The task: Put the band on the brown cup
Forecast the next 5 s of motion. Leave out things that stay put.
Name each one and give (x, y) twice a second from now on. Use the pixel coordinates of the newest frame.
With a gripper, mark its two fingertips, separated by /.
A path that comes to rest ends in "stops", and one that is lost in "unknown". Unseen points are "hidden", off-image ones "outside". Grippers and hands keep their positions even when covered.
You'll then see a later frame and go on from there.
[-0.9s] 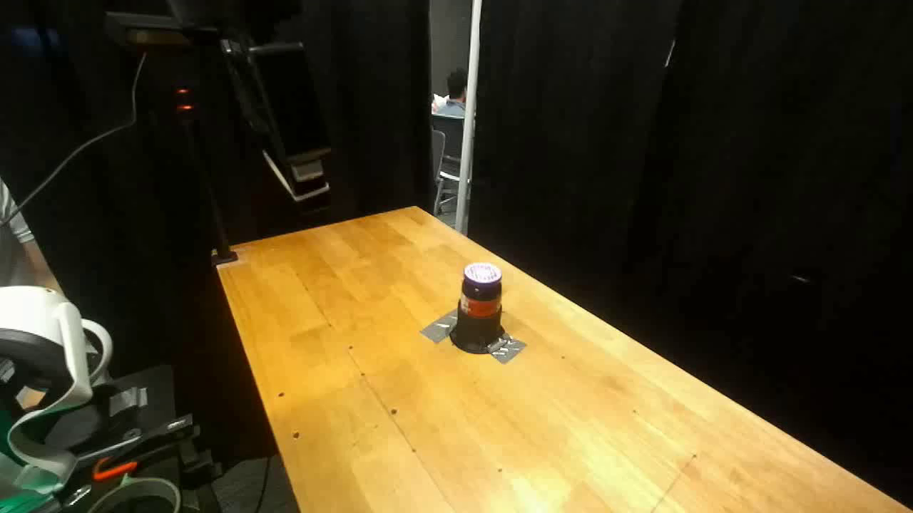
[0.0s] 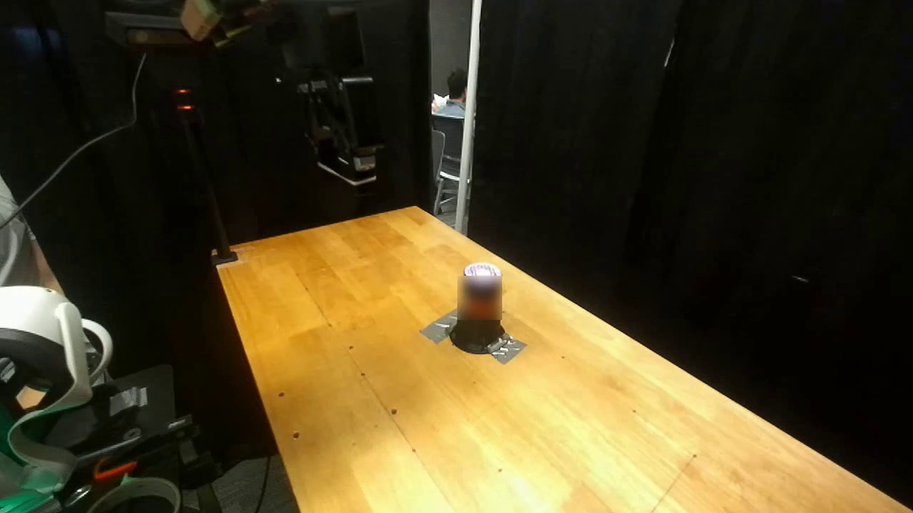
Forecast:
rubber band: (347, 171) (428, 211) (478, 245) (490, 264) (492, 277) (488, 284) (484, 291) (475, 300) (472, 311) (476, 302) (479, 296)
gripper: (366, 192)/(335, 179) (451, 230)/(418, 215) (496, 261)/(463, 244) (507, 281)/(474, 263) (509, 294)/(475, 275) (518, 296)/(484, 277) (500, 308)/(468, 286) (488, 311)/(457, 287) (471, 328)/(445, 303) (461, 320)/(452, 311) (465, 305)/(465, 304)

